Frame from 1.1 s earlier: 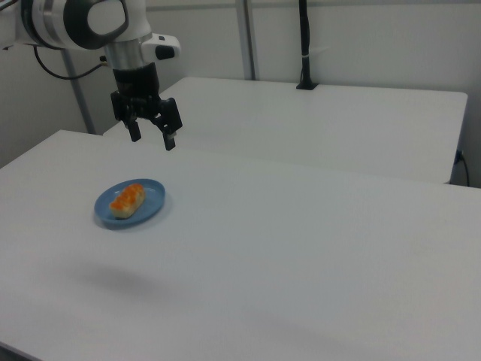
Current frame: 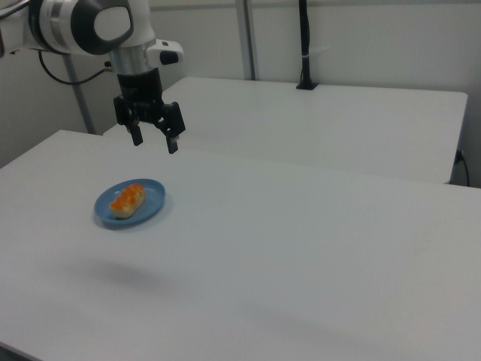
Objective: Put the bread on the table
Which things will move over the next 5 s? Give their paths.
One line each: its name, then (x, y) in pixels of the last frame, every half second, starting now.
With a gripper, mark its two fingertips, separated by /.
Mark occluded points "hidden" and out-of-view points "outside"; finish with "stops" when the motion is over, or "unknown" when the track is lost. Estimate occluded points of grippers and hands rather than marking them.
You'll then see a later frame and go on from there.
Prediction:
golden bread roll: (128, 201) (128, 201) (128, 201) (128, 201) (126, 198) (123, 190) (136, 185) (188, 186) (237, 211) (283, 240) (288, 244)
gripper: (173, 152)/(141, 145) (147, 160)/(117, 155) (130, 185)/(106, 177) (138, 194)/(115, 187) (134, 205)/(118, 201) (127, 188)/(118, 186) (137, 186)/(129, 183) (187, 187)/(177, 185) (263, 212)/(250, 210) (296, 243)/(277, 240) (305, 240)/(271, 235)

